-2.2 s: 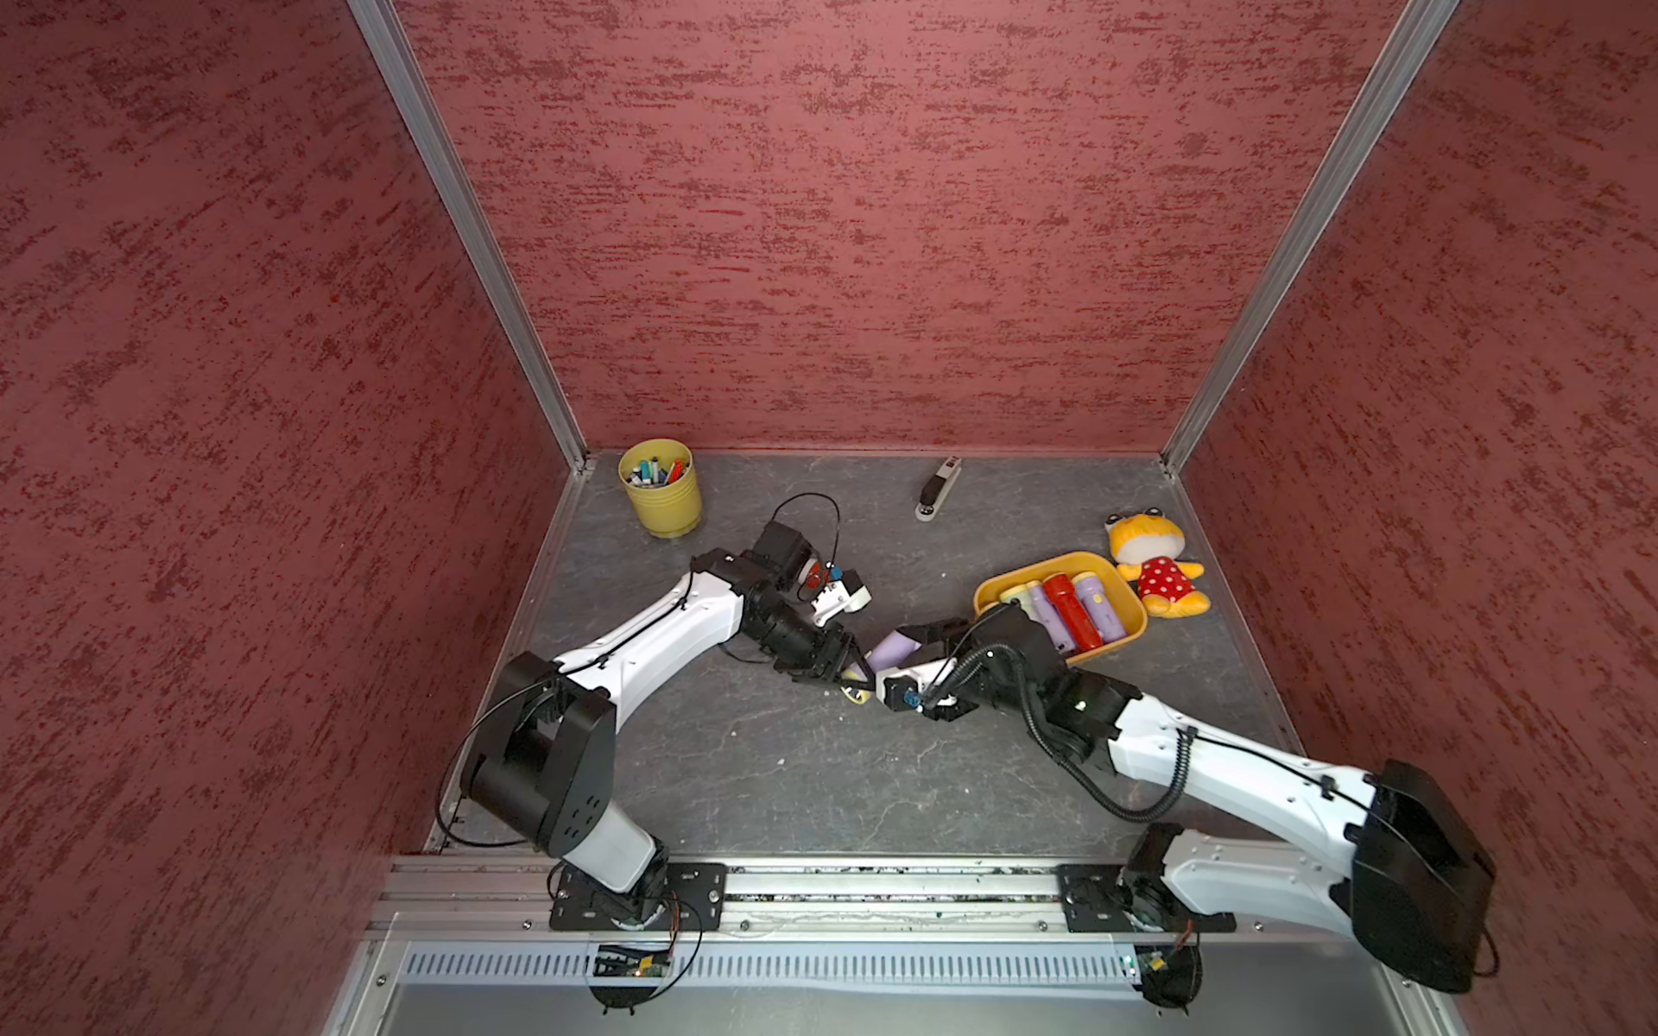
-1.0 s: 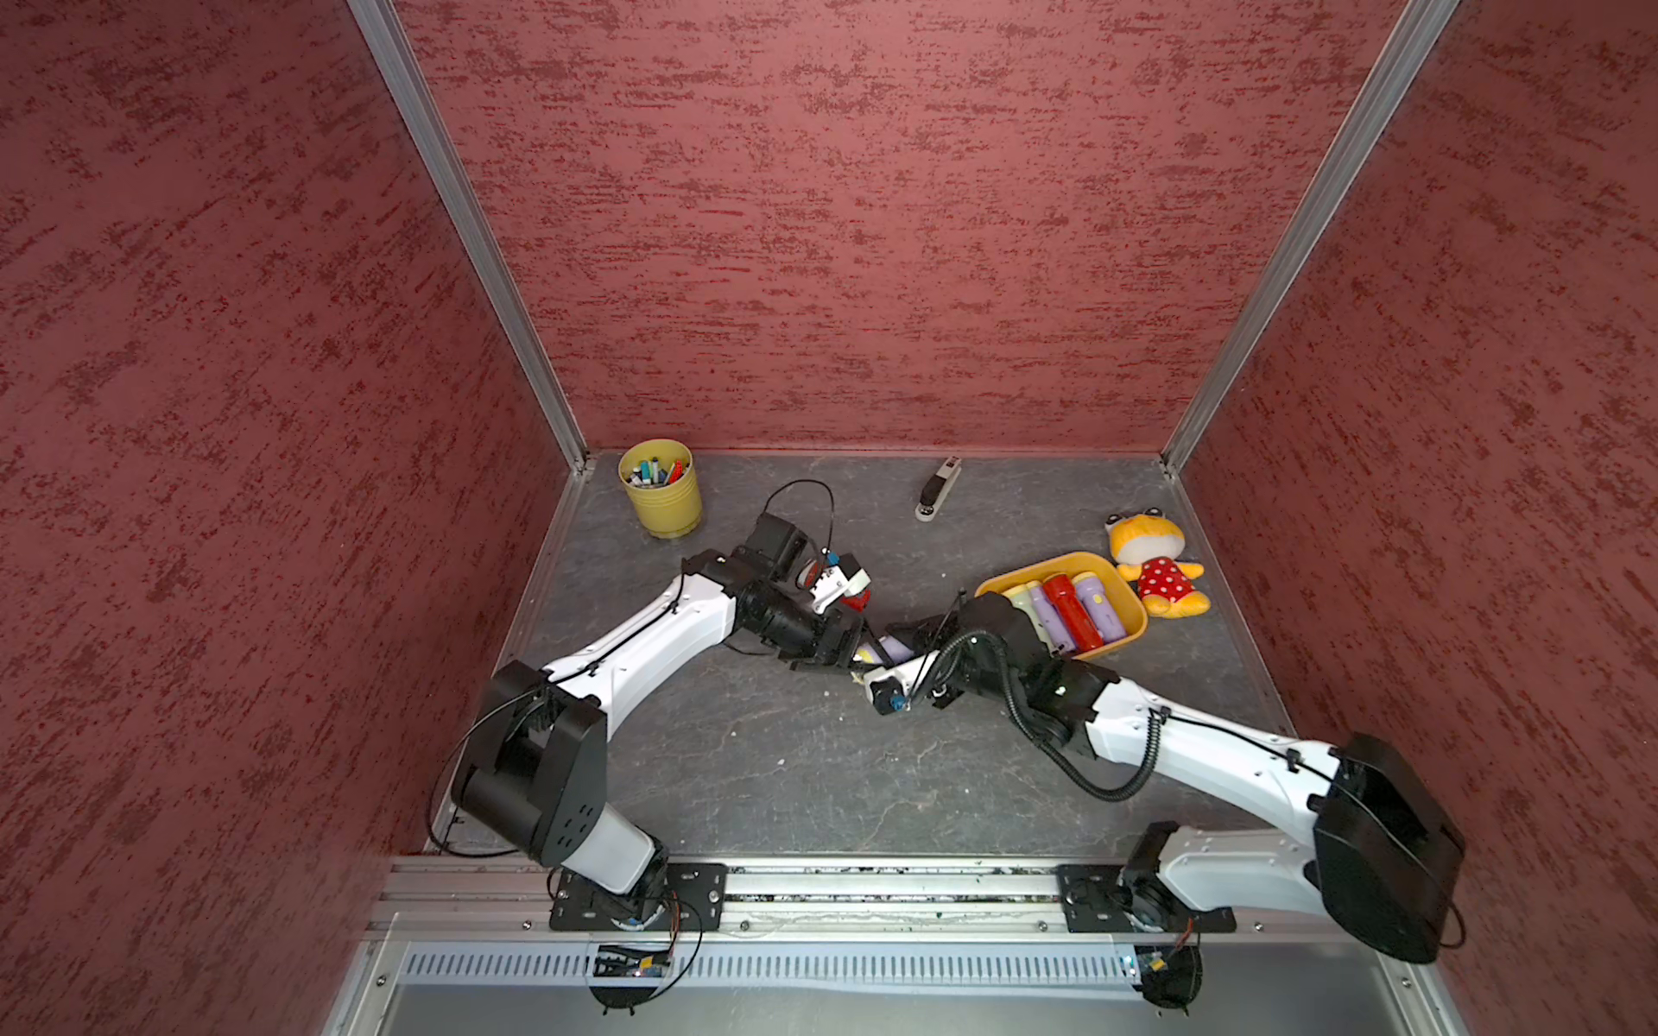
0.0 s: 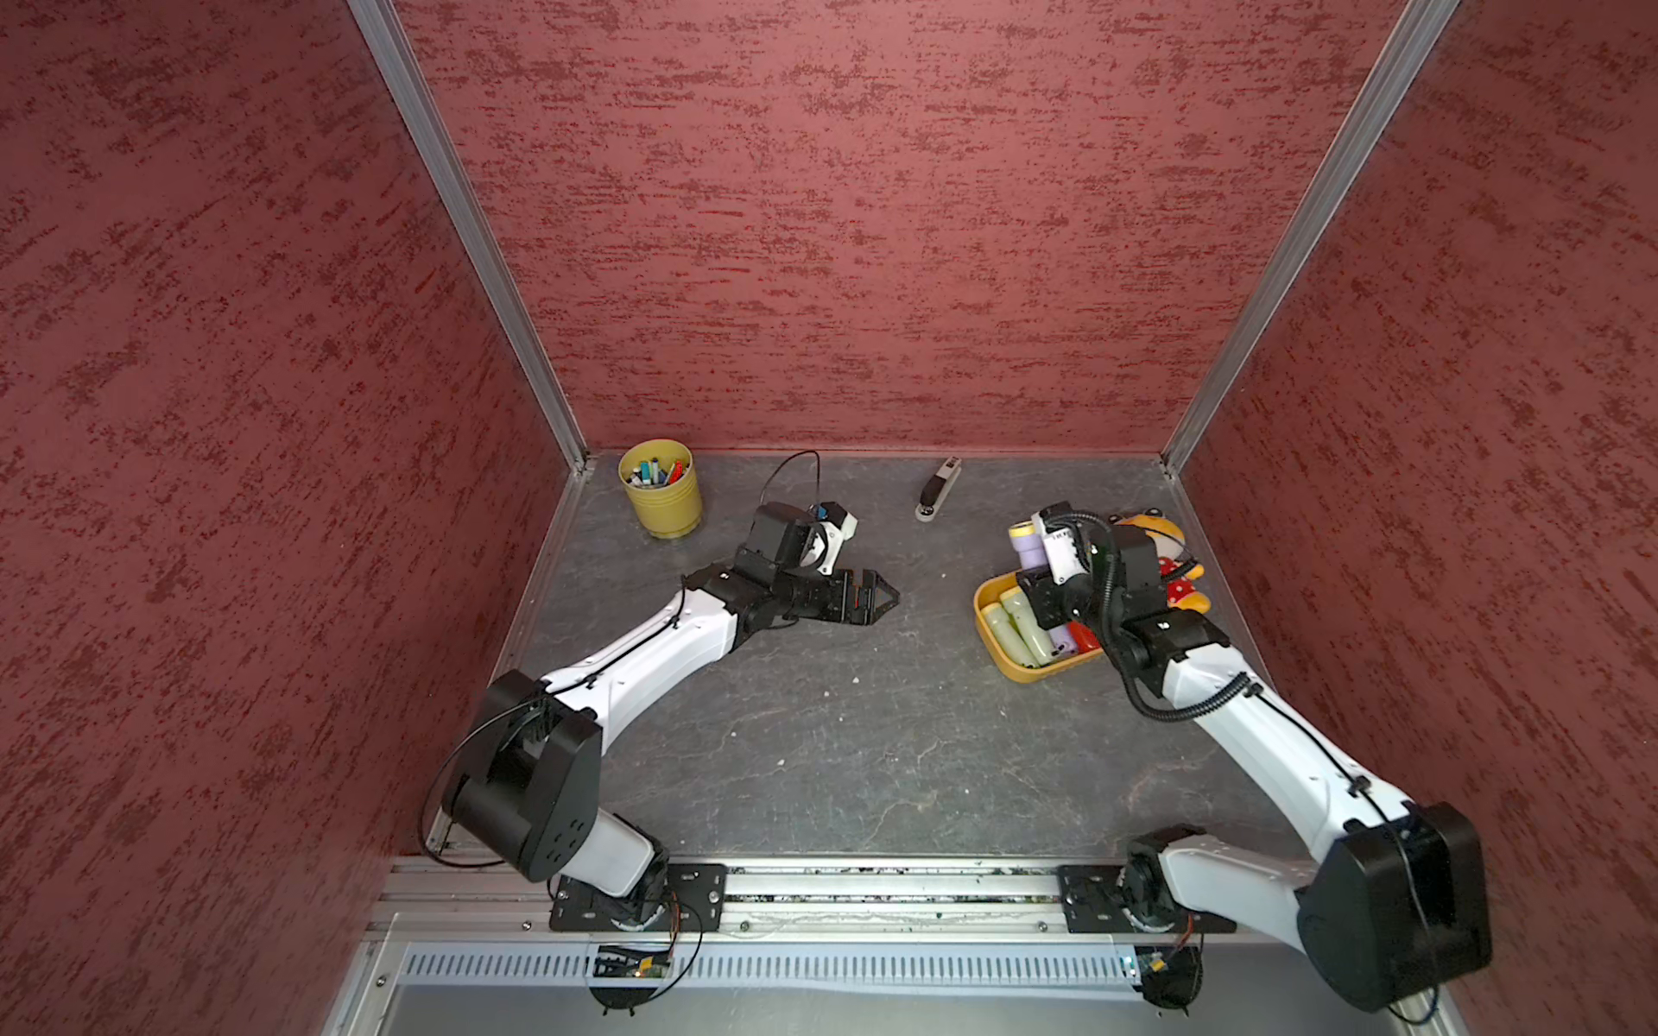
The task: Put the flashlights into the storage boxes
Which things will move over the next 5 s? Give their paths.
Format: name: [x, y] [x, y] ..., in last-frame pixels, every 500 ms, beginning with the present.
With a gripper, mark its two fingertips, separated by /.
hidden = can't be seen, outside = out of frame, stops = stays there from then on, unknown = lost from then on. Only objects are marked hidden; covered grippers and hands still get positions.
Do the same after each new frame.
purple flashlight: [1031, 552] [1057, 559] [1080, 565] [1090, 570] [1099, 581] [1099, 593] hidden hidden hidden hidden [1098, 598]
robot's left gripper: [847, 593]/[896, 598] [869, 585]/[917, 591] [876, 578]/[923, 586] [880, 587]/[925, 596] [875, 583]/[920, 592] [874, 582]/[919, 591] [828, 575]/[873, 570] [749, 609]/[801, 594] [728, 626]/[782, 607] stops
robot's right gripper: [1018, 577]/[1041, 568] [1048, 588]/[1071, 586] [1068, 587]/[1092, 587] [1069, 594]/[1092, 592] [1088, 599]/[1111, 596] [1088, 594]/[1117, 588] [1046, 559]/[1079, 552] [874, 547]/[901, 528] [825, 581]/[851, 558] [829, 590]/[849, 572] [832, 590]/[846, 577]

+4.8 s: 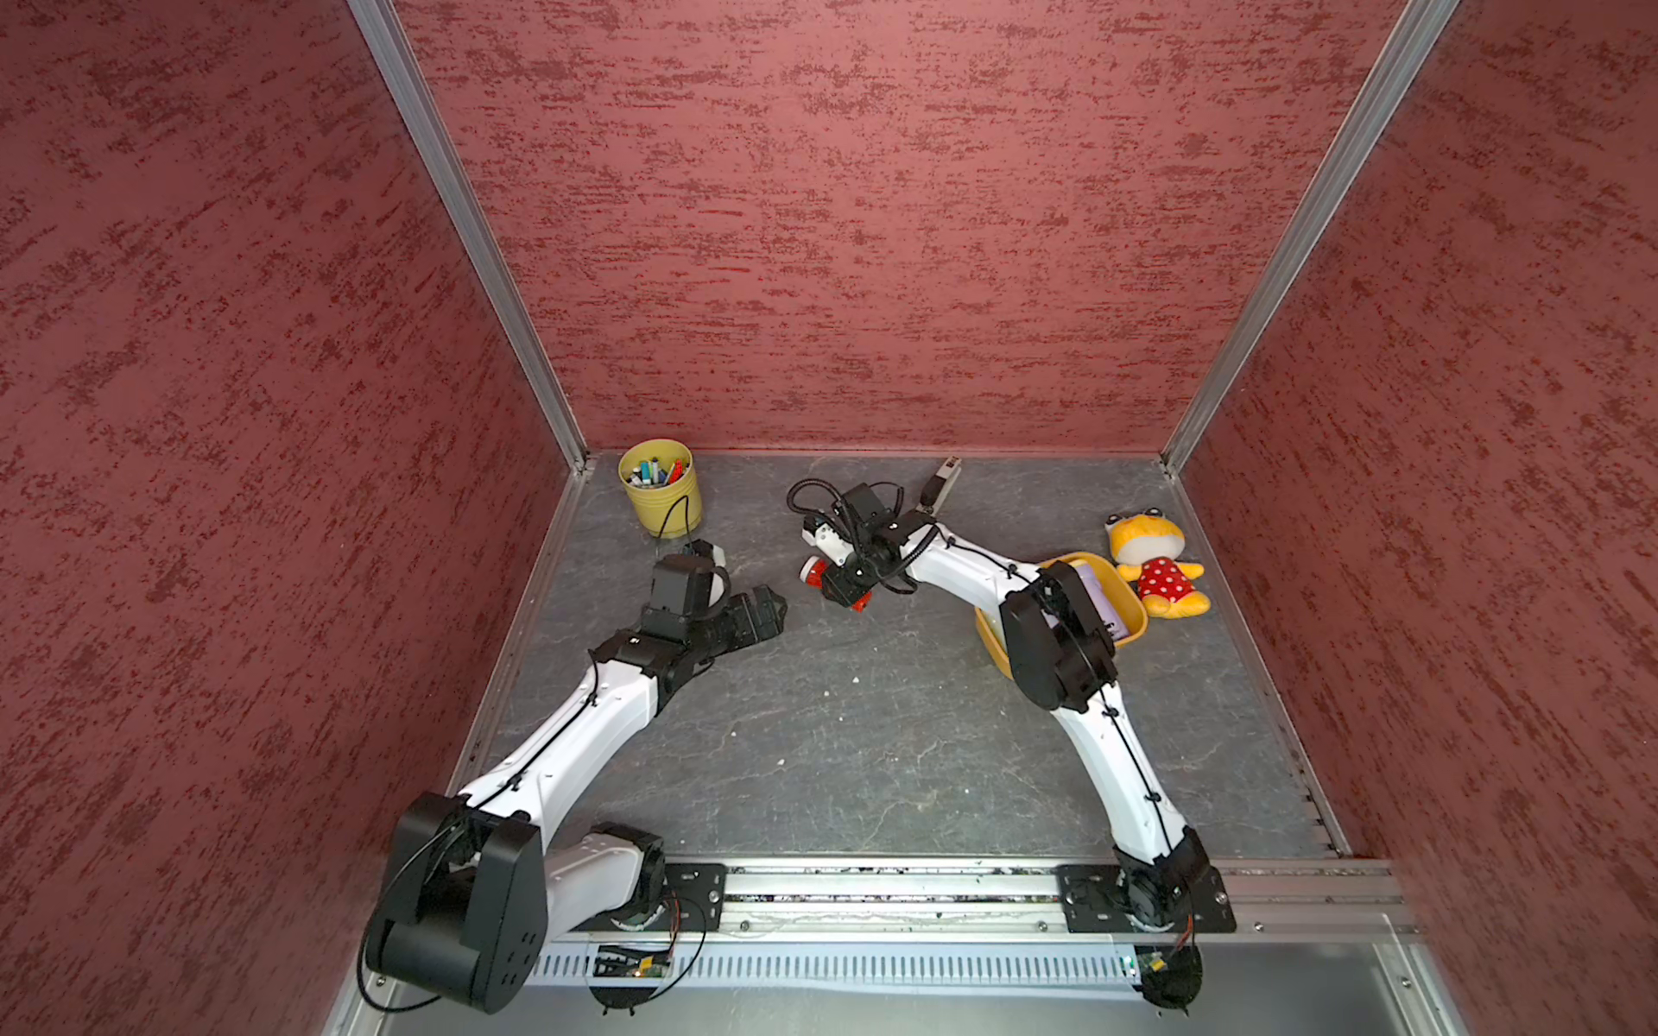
purple flashlight: [1098, 598] [1098, 598] hidden hidden hidden hidden hidden hidden hidden [964, 629] [964, 629]
red flashlight with white rim: [834, 583] [852, 576] [939, 566] [1012, 596] [1048, 618] [1052, 627] hidden [1021, 640] [946, 642] [913, 636] [909, 635]
yellow storage box: [1060, 616] [1060, 616] [1060, 616] [1060, 616] [1060, 616] [1060, 616] [1057, 616] [1032, 625] [962, 633] [931, 635] [927, 635]
robot's left gripper: [731, 623]/[784, 605] [739, 623]/[792, 606] [816, 593]/[872, 591] [841, 586]/[897, 588] [840, 586]/[897, 587] [840, 586]/[896, 587] [838, 588]/[894, 589] [832, 590]/[888, 590] [767, 577]/[823, 568] [700, 565]/[763, 553] [652, 574]/[717, 560]
robot's right gripper: [831, 591]/[848, 576] [839, 592]/[853, 579] [957, 585]/[976, 574] [1035, 623]/[1057, 616] [1032, 619]/[1066, 608] [995, 610]/[1030, 605] [974, 649]/[1002, 647] [943, 656]/[968, 652] [862, 645]/[888, 641] [856, 590]/[909, 569] [1040, 552]/[1109, 548]

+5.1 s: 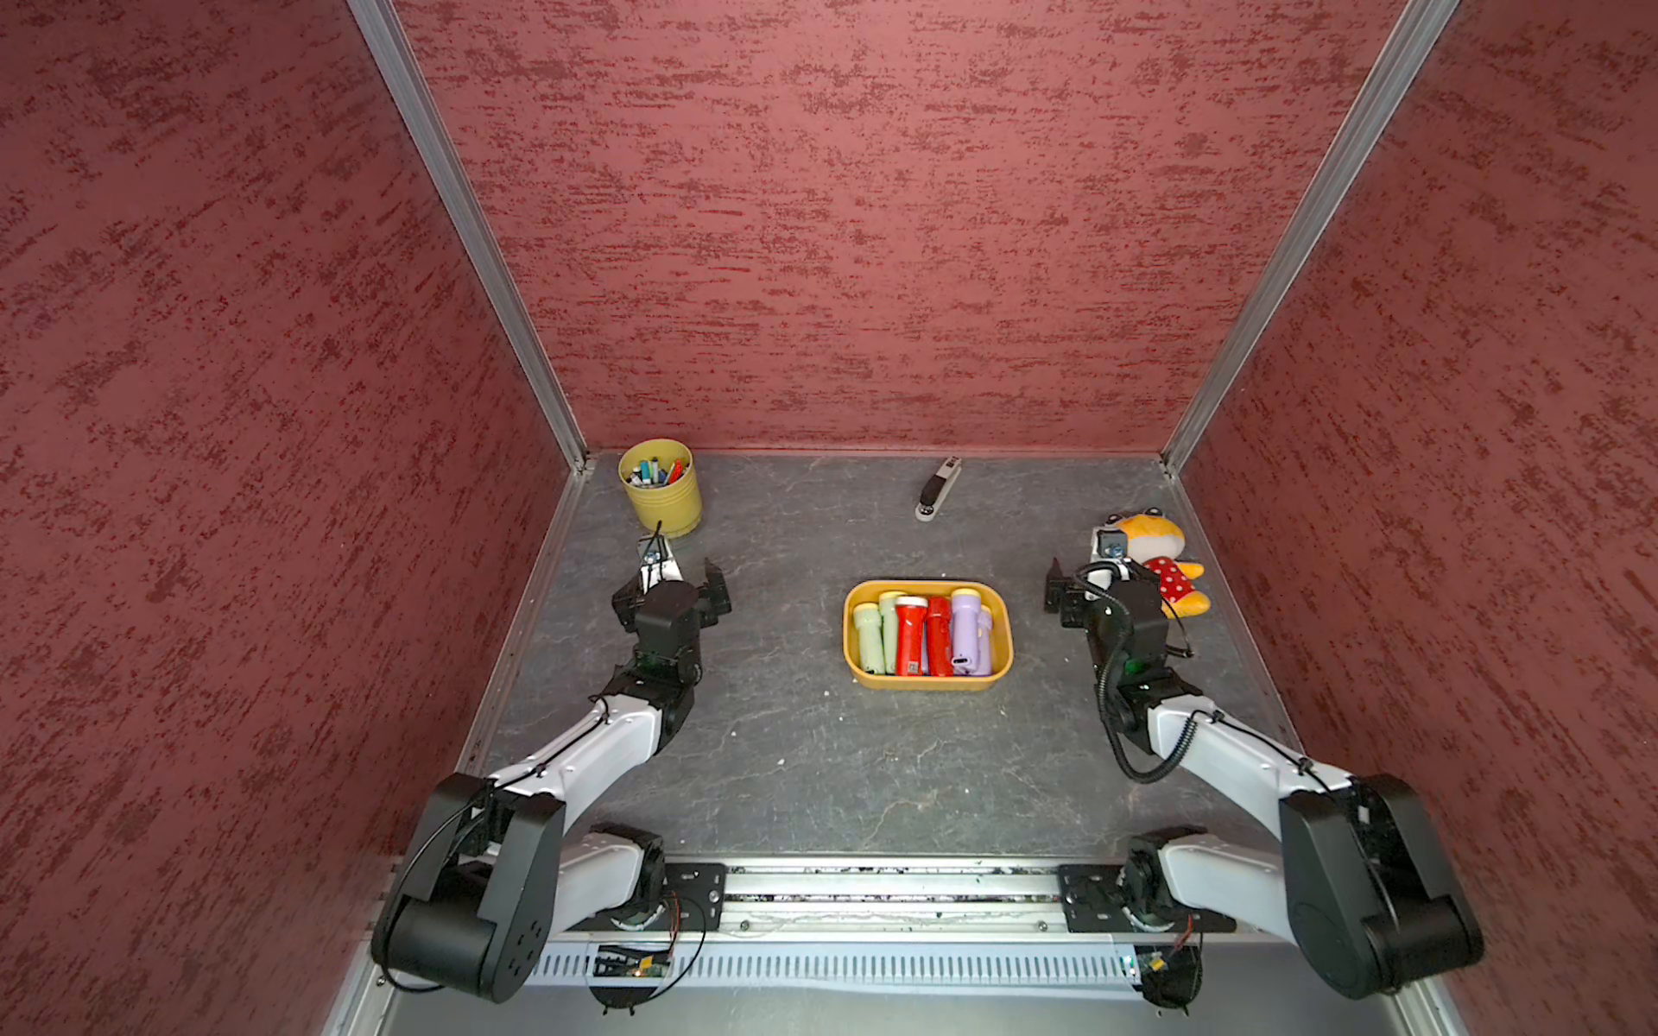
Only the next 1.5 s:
robot's right gripper: [1057, 562]/[1126, 562] [1081, 591]/[1147, 599] [1075, 580]/[1140, 586] [1075, 580]/[1140, 586]

